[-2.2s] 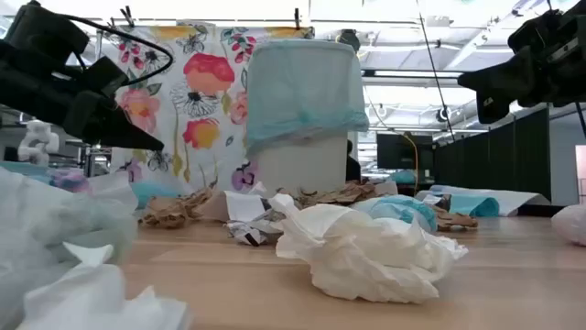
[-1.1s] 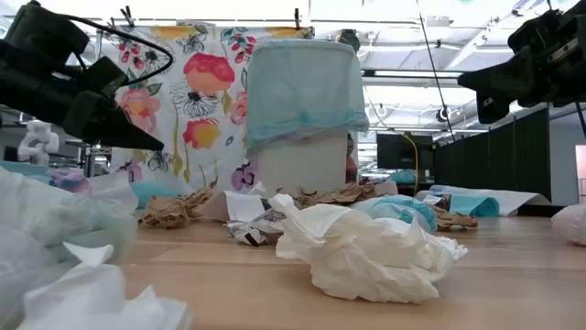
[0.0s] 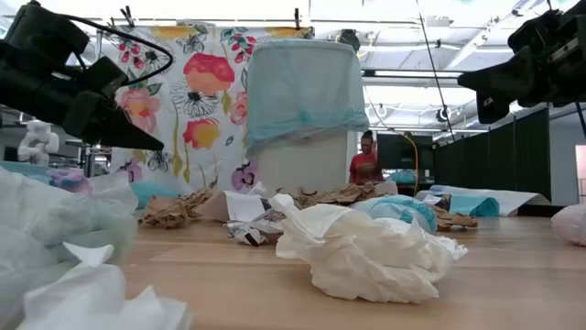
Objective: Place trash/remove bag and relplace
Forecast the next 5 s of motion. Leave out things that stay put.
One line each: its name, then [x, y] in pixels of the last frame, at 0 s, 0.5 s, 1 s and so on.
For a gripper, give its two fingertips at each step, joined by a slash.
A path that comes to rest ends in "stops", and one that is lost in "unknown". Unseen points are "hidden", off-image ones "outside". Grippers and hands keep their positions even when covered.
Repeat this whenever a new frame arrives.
crumpled printed paper: [434, 202] [434, 202] [434, 202] [434, 202] [434, 202] [434, 202] [434, 202] [434, 202] [433, 201] [425, 195] [417, 164]
robot's right gripper: [457, 82]/[457, 82] [457, 82]/[457, 82] [457, 82]/[457, 82] [455, 89]/[455, 89] [445, 41]/[445, 41] [417, 50]/[417, 50] [430, 111]/[432, 113] [435, 155]/[430, 158] [442, 199]/[429, 195] [430, 213]/[419, 210] [438, 209]/[438, 209]

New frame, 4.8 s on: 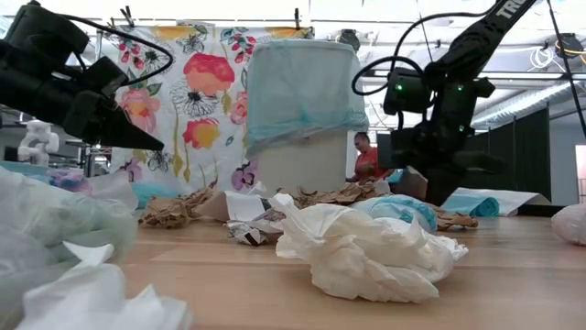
crumpled printed paper: [418, 190] [415, 126] [370, 34] [308, 29] hidden hidden hidden hidden hidden hidden hidden
white paper scrap: [381, 189] [381, 189] [381, 189] [381, 189] [381, 189] [381, 189] [381, 189] [381, 189] [381, 189] [385, 187] [396, 151]
robot's right gripper: [423, 216]/[422, 216] [427, 149]/[427, 149] [372, 36]/[372, 36] [291, 36]/[292, 36] [289, 46]/[298, 53] [311, 21]/[322, 32] [389, 57]/[398, 64] [392, 156]/[401, 161] [380, 196]/[388, 196] [379, 203]/[380, 203] [417, 154]/[417, 154]

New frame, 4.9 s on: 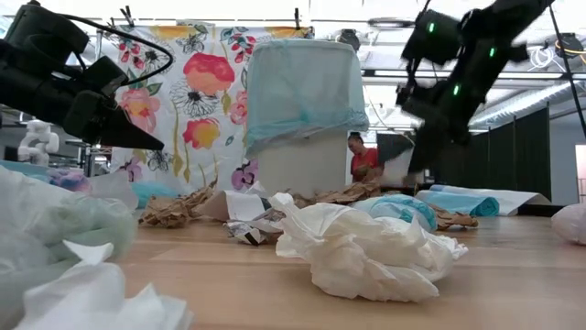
white paper scrap: [396, 171] [395, 75] [338, 8] hidden hidden hidden hidden hidden hidden hidden hidden
crumpled brown paper: [450, 219] [450, 219] [450, 219] [450, 219] [450, 219] [450, 219] [450, 219] [451, 217] [466, 184] [462, 119] hidden
robot's right gripper: [410, 171]/[410, 171] [405, 73]/[406, 73] [346, 11]/[346, 11] [302, 33]/[306, 36] outside/[341, 7] [400, 9]/[407, 18] [430, 137]/[434, 144] [439, 202]/[441, 205] [435, 241]/[435, 241] [459, 116]/[459, 116] outside

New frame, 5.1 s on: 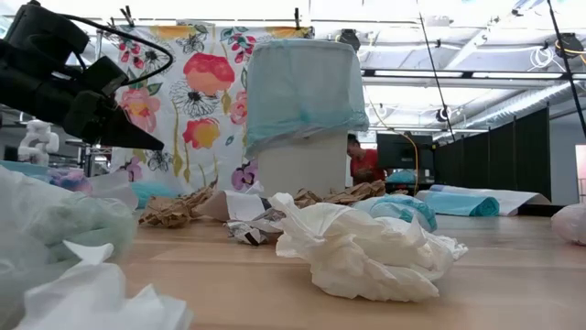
pink plastic wad: [573, 225] [573, 225] [573, 225] [573, 225] [572, 226] [567, 230] [562, 235] [509, 147] [441, 40] hidden [300, 36]
robot's right gripper: outside [287, 32]/[291, 36] [306, 7]/[314, 20] [400, 7]/[408, 19] [511, 9]/[500, 27] outside/[567, 172] outside/[567, 269] [515, 186]/[515, 186] outside [338, 13]/[339, 13] [301, 29]/[304, 31]

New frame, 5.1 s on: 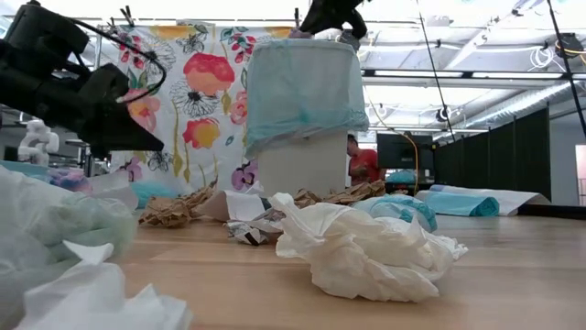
robot's left gripper: [162, 152]/[162, 152] [162, 151]/[163, 151] [162, 150]/[162, 150] [173, 64]/[173, 64] [209, 27]/[209, 27] [211, 21]/[221, 15] [212, 51]/[226, 43] [199, 115]/[213, 109] [203, 170]/[211, 167] [203, 206]/[209, 206] [203, 177]/[203, 177]
robot's right gripper: [300, 31]/[304, 34] [297, 34]/[304, 39] [299, 13]/[305, 19] outside [426, 28]/[429, 34] [455, 73]/[455, 77] [456, 72]/[454, 77] [437, 64]/[438, 70] [424, 65]/[429, 70] [419, 64]/[426, 70] [419, 64]/[426, 70]

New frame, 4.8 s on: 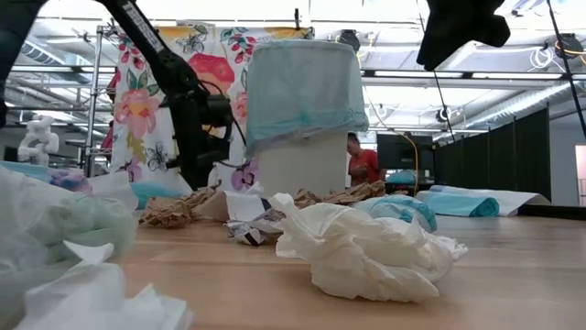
small brown paper scrap: [203, 195] [203, 195] [200, 192] [196, 187] [212, 139] [241, 62] [272, 27] hidden hidden hidden hidden
robot's left gripper: [203, 195]/[203, 195] [212, 161]/[213, 161] [199, 184]/[213, 183] [200, 204]/[203, 203] [208, 121]/[209, 121] [231, 22]/[231, 22] [278, 18]/[280, 12] [284, 38]/[290, 24] [217, 68]/[225, 61] [192, 148]/[201, 141] [194, 199]/[204, 196]
robot's right gripper: [419, 64]/[426, 70] [419, 64]/[425, 69] [410, 61]/[417, 67] [404, 65]/[411, 71] [404, 65]/[412, 71] [405, 77]/[411, 83] [394, 101]/[401, 109] stops

